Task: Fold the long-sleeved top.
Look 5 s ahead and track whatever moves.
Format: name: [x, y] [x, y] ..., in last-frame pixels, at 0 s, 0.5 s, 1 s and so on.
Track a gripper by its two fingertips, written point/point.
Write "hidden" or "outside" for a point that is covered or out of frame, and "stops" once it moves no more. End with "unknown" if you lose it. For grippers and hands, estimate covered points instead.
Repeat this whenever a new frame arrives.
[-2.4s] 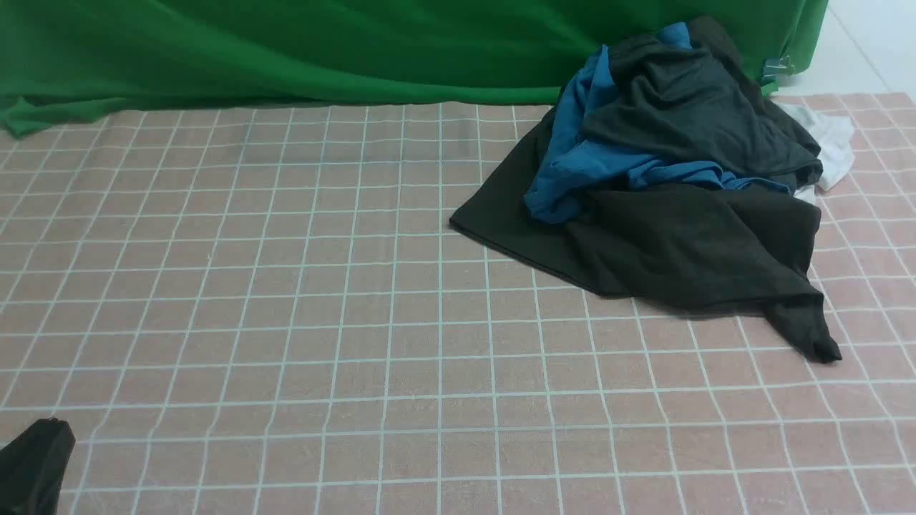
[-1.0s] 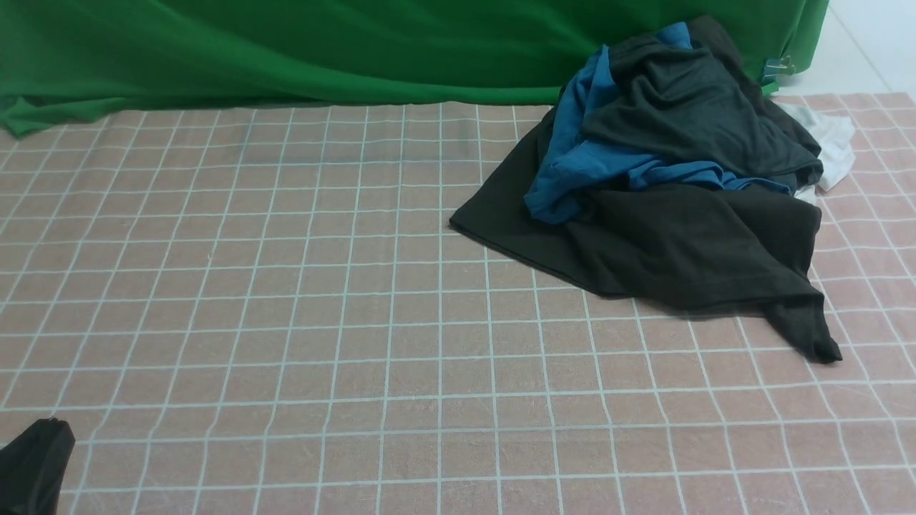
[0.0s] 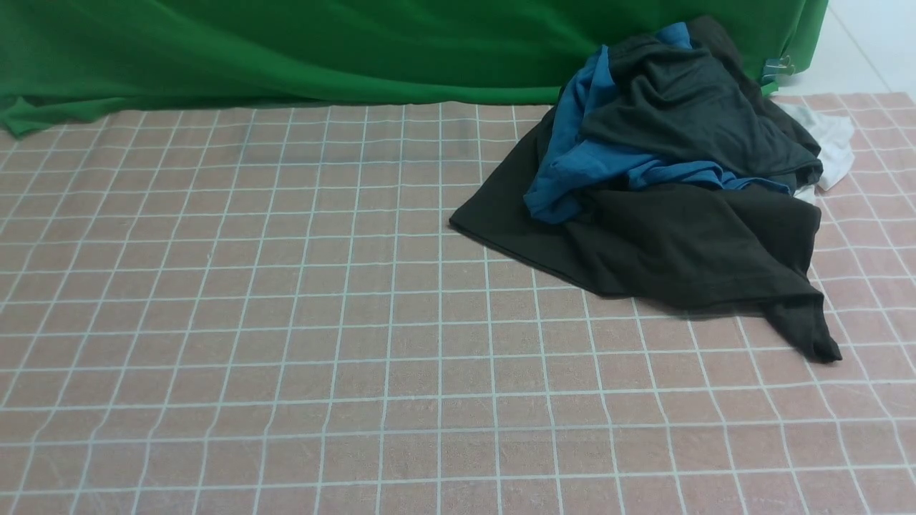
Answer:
blue garment: [637, 140] [637, 140] [637, 140] [637, 140] [637, 140] [637, 140] [637, 140] [637, 140] [637, 140] [647, 131] [664, 116]
dark grey garment: [694, 112] [694, 112] [694, 112] [694, 112] [694, 112] [694, 112] [694, 112] [694, 112] [694, 112] [702, 98] [715, 76]
robot's left gripper: outside [171, 243]/[173, 244] [180, 264]/[182, 265] [115, 298]/[118, 298] [250, 375]/[253, 376] [285, 303]/[287, 304] [295, 323]/[297, 325] [280, 281]/[283, 282] [257, 304]/[260, 306] [229, 273]/[232, 275] [226, 279]/[229, 280]
robot's right gripper: outside outside outside outside outside outside outside [907, 369]/outside [741, 247]/[771, 241] [680, 178]/[745, 179] [664, 207]/[703, 205]

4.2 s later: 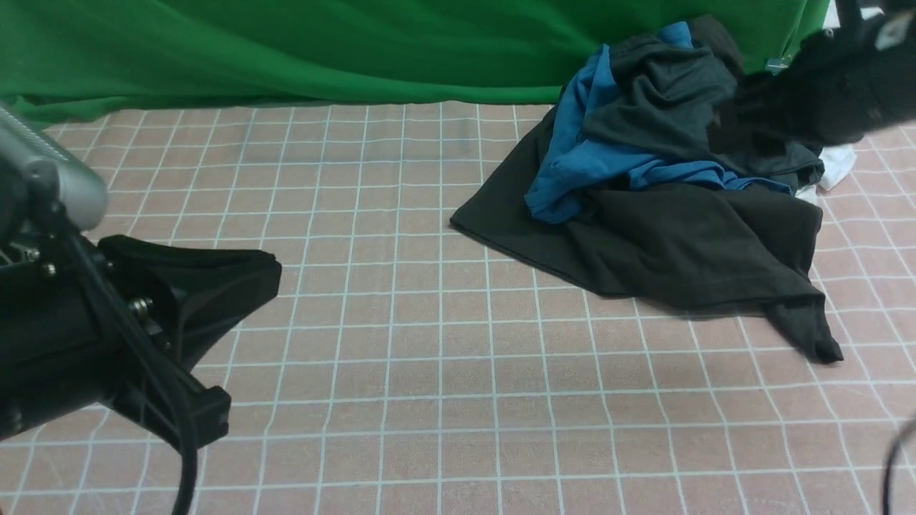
black long-sleeved top: [663, 210] [663, 210] [663, 210] [663, 210] [663, 210] [663, 210] [663, 210] [663, 210] [663, 210] [661, 201] [667, 173]
blue garment: [637, 140] [654, 125] [671, 110] [734, 81] [894, 76] [896, 173] [876, 217] stops
dark grey garment: [694, 112] [707, 90] [720, 68] [728, 50] [769, 84] [837, 148] [837, 166] stops
robot's left gripper: [243, 300]/[246, 302] [228, 276]/[230, 278] [227, 279]/[229, 281] [225, 280]/[228, 282] [225, 280]/[228, 282] [227, 288]/[230, 290] [227, 294]/[230, 296] [233, 294]/[236, 296] [235, 299]/[237, 301] [235, 299]/[238, 301] [237, 306]/[240, 308]
robot's right gripper: [735, 204]/[783, 203] [668, 181]/[730, 179] [679, 213]/[688, 211] outside outside outside outside [794, 418]/[853, 384] [805, 379]/[869, 367] [804, 377]/[828, 373] [861, 143]/[870, 140]

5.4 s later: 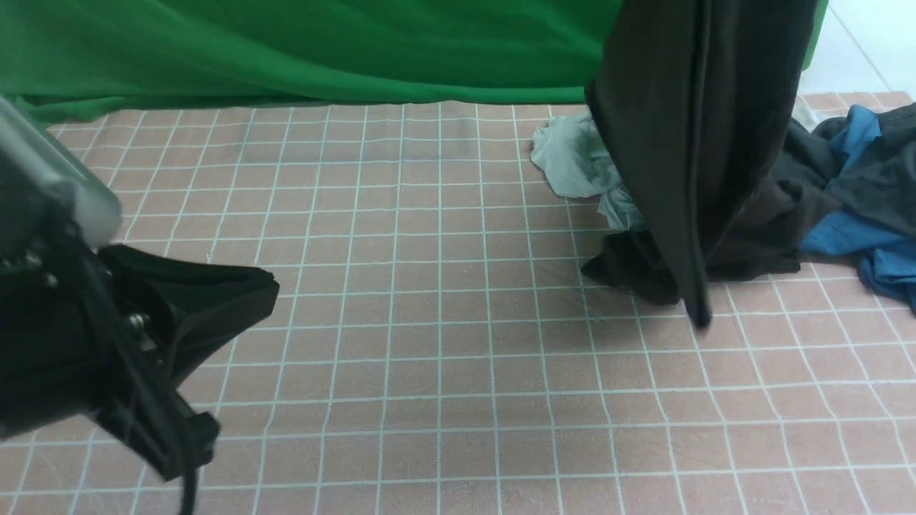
black long-sleeved top: [701, 136] [515, 207] [530, 265] [511, 286] [511, 286] [511, 286] [511, 286] [511, 286] [511, 286] [511, 286] [502, 277]
robot's left gripper: [237, 318]/[240, 320] [24, 317]/[27, 320] [49, 464]/[52, 467] [58, 419]/[60, 421] [131, 490]/[133, 493] outside [115, 465]/[119, 487] [117, 460]/[116, 514] [112, 447]/[108, 502] [100, 462]/[100, 466] [79, 345]/[82, 350]
robot's right gripper: outside outside [252, 190]/[262, 177] [385, 164]/[434, 110] [668, 293]/[694, 274] [733, 426]/[760, 404] [736, 402]/[763, 381] [722, 381]/[749, 361] [716, 370]/[743, 350] [716, 370]/[742, 349] [763, 336]/[794, 324]

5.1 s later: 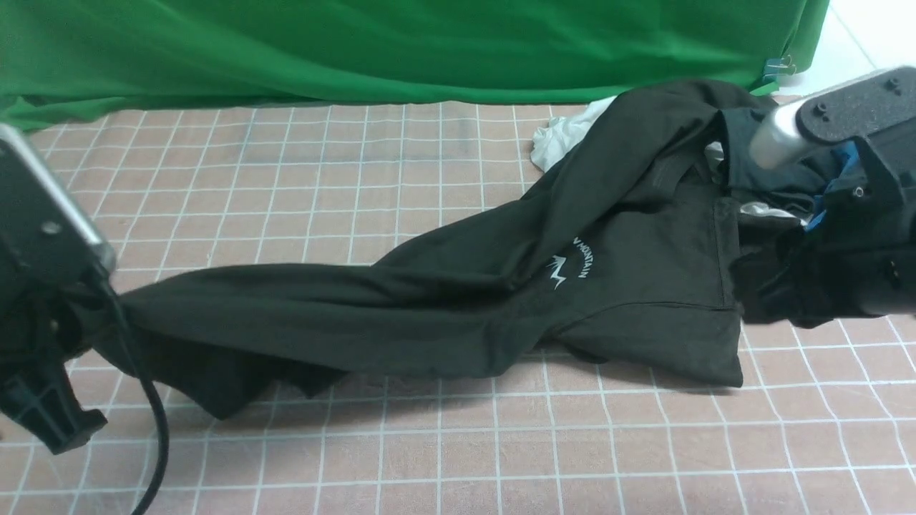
black long-sleeved top: [501, 276] [484, 269] [484, 269] [473, 262] [422, 186] [425, 110] [475, 114] [610, 70] [646, 97] [597, 185] [547, 273]
robot's left gripper: [76, 339]/[80, 344] [73, 302]/[78, 307] [83, 308]/[88, 313] [57, 287]/[62, 293] outside outside outside outside outside [35, 434]/[37, 439] [51, 344]/[55, 348]
robot's right gripper: [775, 340]/[810, 330] [744, 381]/[811, 390] [712, 378]/[767, 386] [747, 358]/[750, 358] outside outside outside outside outside outside [797, 153]/[801, 152]

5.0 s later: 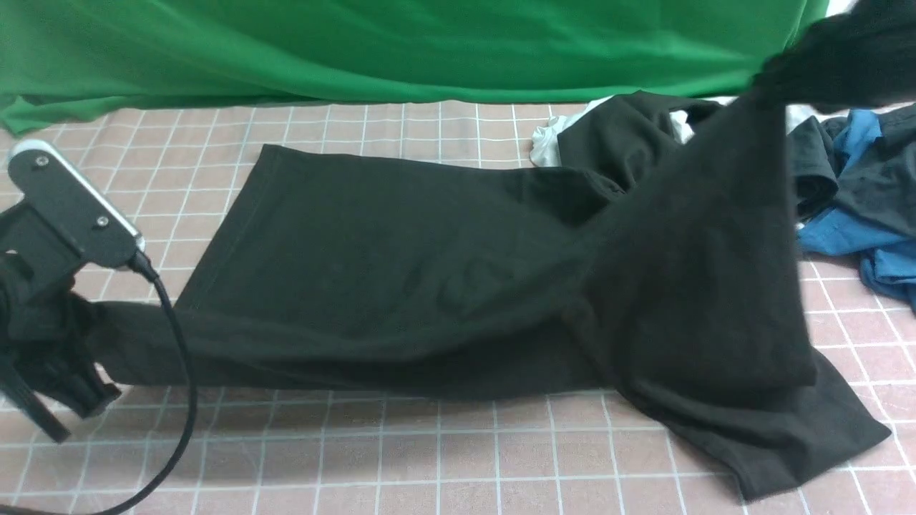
black long-sleeved top: [544, 279] [537, 286] [537, 286] [537, 289] [537, 291] [537, 293] [522, 322] [515, 329] [472, 343] stops
robot's left gripper: [55, 341]/[58, 345] [75, 327]/[79, 331] [102, 312]/[106, 315] [114, 313]/[119, 316] [116, 316]/[120, 319] [118, 317]/[122, 320] [106, 316]/[111, 320] [74, 309]/[78, 313] outside outside [6, 474]/[11, 478]
robot's right gripper: [788, 154]/[793, 152] [805, 283]/[867, 244] outside/[857, 461] outside/[842, 468] [860, 513]/[859, 507] outside/[891, 511] outside outside outside outside/[870, 511] [696, 384]/[700, 377]

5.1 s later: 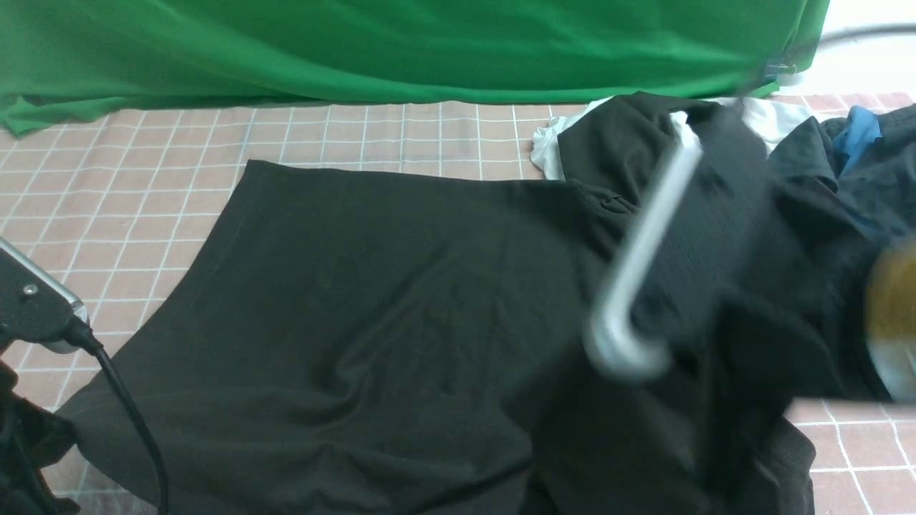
robot's left gripper: [8, 475]/[13, 479] outside outside/[3, 474] [6, 466]/[11, 470] [24, 448]/[29, 452] [44, 445]/[49, 448] [47, 444]/[52, 448] [49, 446]/[53, 450] [49, 444]/[54, 448] [47, 452]/[52, 455] [43, 461]/[47, 465]
robot's right gripper: [673, 359]/[676, 352] [580, 353]/[582, 348] [540, 346]/[559, 287] [609, 365]/[638, 309] outside/[622, 443] outside/[581, 471] outside/[587, 474] [606, 494]/[604, 482] [532, 341]/[532, 330] [498, 277]/[499, 267] [509, 231]/[529, 175]

